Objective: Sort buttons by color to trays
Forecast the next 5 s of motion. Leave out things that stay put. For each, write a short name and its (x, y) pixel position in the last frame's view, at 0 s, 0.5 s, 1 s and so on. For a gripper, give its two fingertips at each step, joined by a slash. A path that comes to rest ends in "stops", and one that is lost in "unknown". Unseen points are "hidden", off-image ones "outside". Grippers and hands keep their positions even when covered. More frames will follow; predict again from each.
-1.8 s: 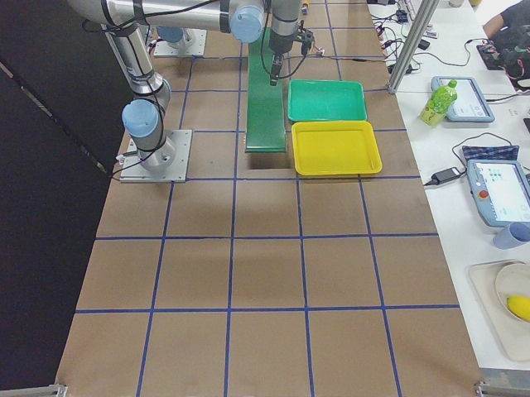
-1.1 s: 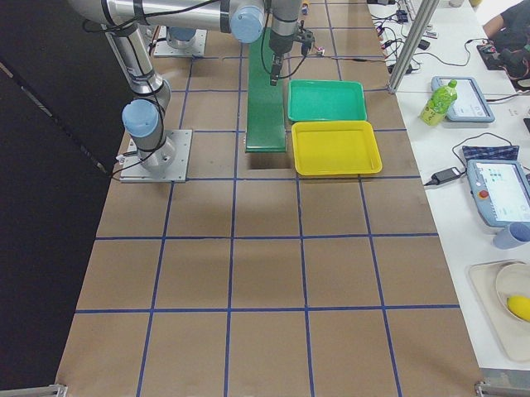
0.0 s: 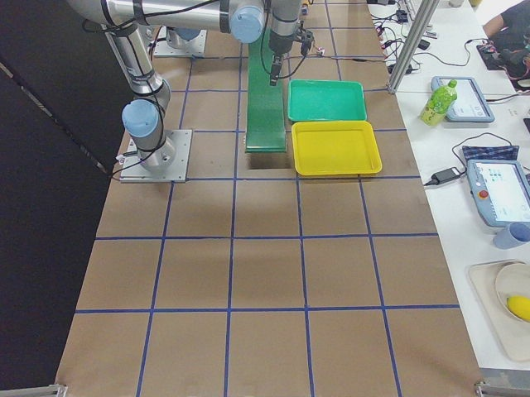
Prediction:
robot's left gripper: (289, 15)/(292, 23) (285, 17)/(287, 21) (278, 11)/(283, 15) (263, 23)/(270, 28) (258, 29)/(268, 35) (265, 15)/(277, 23) outside/(276, 8) outside/(270, 4) (270, 1)/(267, 8) (270, 7)/(265, 13) (269, 9)/(267, 12)
robot's right gripper: (276, 68)/(272, 85) (276, 69)/(272, 85) (275, 69)/(272, 85) (276, 69)/(272, 85) (276, 69)/(272, 85) (276, 68)/(272, 84) (276, 65)/(272, 81) (275, 63)/(271, 80) (276, 63)/(273, 80) (274, 58)/(270, 75) (272, 58)/(268, 75)

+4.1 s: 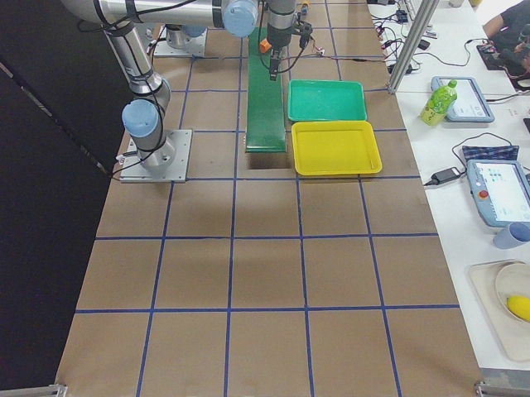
orange cylinder: (266, 44) (265, 46) (265, 48) (265, 50) (266, 52) (266, 54) (266, 57) (266, 59) (266, 61) (266, 64) (266, 66)
robot's left gripper: (270, 3)/(266, 9) (270, 7)/(265, 13) (268, 8)/(267, 11) (269, 5)/(268, 7) (267, 21)/(267, 24) (260, 31)/(261, 35) (269, 16)/(271, 25) outside/(283, 2) outside/(293, 0) outside/(297, 6) (305, 0)/(302, 9)
robot's right gripper: (276, 62)/(273, 79) (273, 58)/(270, 75) (271, 59)/(267, 76) (266, 62)/(262, 78) (265, 63)/(261, 79) stops

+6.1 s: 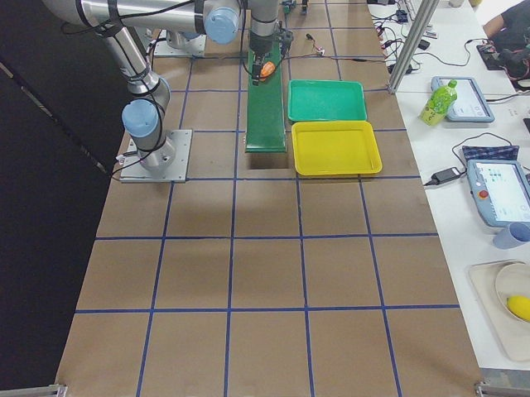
orange cylinder: (266, 71) (265, 74) (265, 76) (265, 79) (265, 82) (265, 85) (265, 87) (265, 89) (264, 91) (264, 94) (264, 96)
yellow push button: hidden hidden hidden (262, 60) (262, 61) (262, 64) (262, 66) (262, 68) (262, 70) stops
robot's left gripper: (304, 5)/(303, 13) (304, 7)/(303, 14) (299, 2)/(299, 8) (279, 10)/(280, 16) (267, 27)/(269, 34) (264, 32)/(266, 40) (275, 14)/(277, 24) (285, 2)/(285, 10) outside/(289, 1) outside/(284, 3) (288, 3)/(275, 7)

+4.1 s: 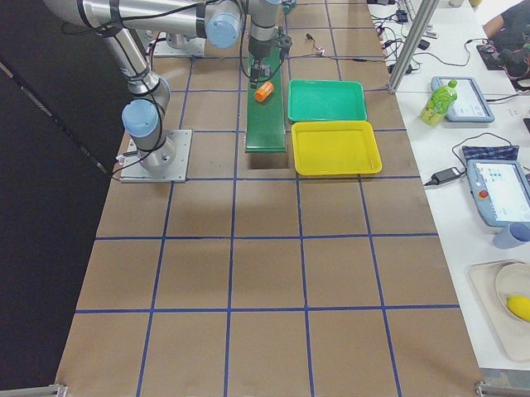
orange cylinder: (264, 92) (264, 94) (264, 97) (264, 100) (264, 103) (264, 105) (264, 108) (264, 111) (264, 114) (263, 118) (263, 121)
yellow push button: (262, 70) (261, 72) (261, 74) (261, 77) (261, 80) (261, 82) (261, 85) (261, 87) (261, 90) (261, 93) (261, 96)
robot's left gripper: outside/(289, 1) outside/(282, 4) (289, 4)/(276, 7) (292, 5)/(277, 7) (292, 9)/(278, 11) (289, 11)/(281, 12) (285, 5)/(280, 7) (282, 7)/(278, 9) (273, 24)/(272, 27) (267, 37)/(267, 41) (268, 31)/(268, 40)
robot's right gripper: (258, 71)/(253, 88) (258, 72)/(254, 88) (262, 74)/(258, 90) (269, 75)/(265, 91) (270, 76)/(267, 92) (271, 77)/(268, 93) (272, 79)/(269, 94) (272, 77)/(269, 94) (270, 79)/(266, 96) stops

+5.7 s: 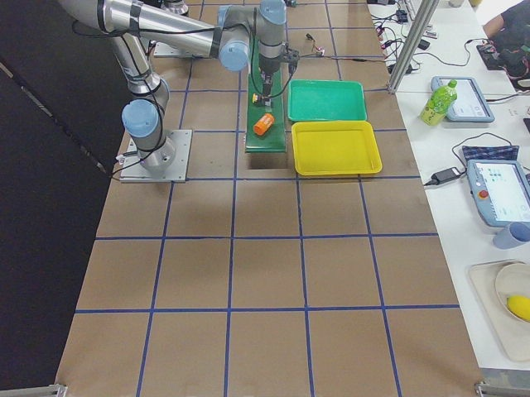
orange cylinder: (263, 124) (263, 126) (263, 129) (263, 132) (263, 136) (263, 139) (263, 143) (256, 164) (250, 184) stops
yellow push button: (261, 98) (261, 101) (262, 102) (266, 101) (271, 100) (281, 102) (317, 117) (323, 132) (330, 146) stops
yellow push button: hidden hidden hidden hidden hidden (264, 86) (264, 89) (265, 92) (265, 94) (265, 97) (265, 100)
robot's left gripper: outside/(280, 8) outside outside outside outside/(272, 2) outside outside (275, 12)/(270, 15) (269, 24)/(262, 25) (270, 35)/(260, 36) (268, 41)/(258, 41)
robot's right gripper: (269, 84)/(267, 100) (268, 87)/(267, 103) (266, 94)/(265, 109) (264, 101)/(263, 113) (266, 101)/(266, 106) (290, 97)/(289, 103) (322, 115)/(322, 121) (331, 132)/(330, 139) (327, 119)/(324, 135) (296, 103)/(285, 116) (278, 99)/(262, 110)

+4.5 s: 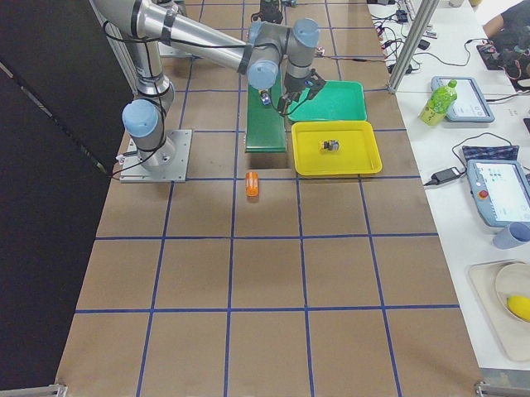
yellow push button: (265, 97) (265, 100) (265, 104) (265, 107) (265, 109) (265, 107) (266, 104) (290, 97) (313, 117) (335, 138) (338, 152)
orange cylinder: hidden hidden hidden hidden (265, 45) (265, 46) (265, 48) hidden hidden (266, 55) (266, 58)
robot's left gripper: (270, 36)/(260, 36) (268, 41)/(258, 41) (279, 28)/(261, 30) (284, 6)/(271, 11) outside/(281, 0) outside/(285, 3) (288, 1)/(285, 8) (283, 4)/(283, 7) (281, 1)/(281, 4) (271, 11)/(271, 15) (266, 28)/(267, 32)
robot's right gripper: (294, 102)/(282, 115) (278, 99)/(262, 110) (281, 99)/(265, 110) (280, 103)/(264, 114) (277, 106)/(261, 116) (271, 111)/(264, 116) (275, 110)/(269, 114) (301, 102)/(297, 107) (333, 125)/(331, 132) (338, 144)/(339, 151) (335, 146)/(337, 156)

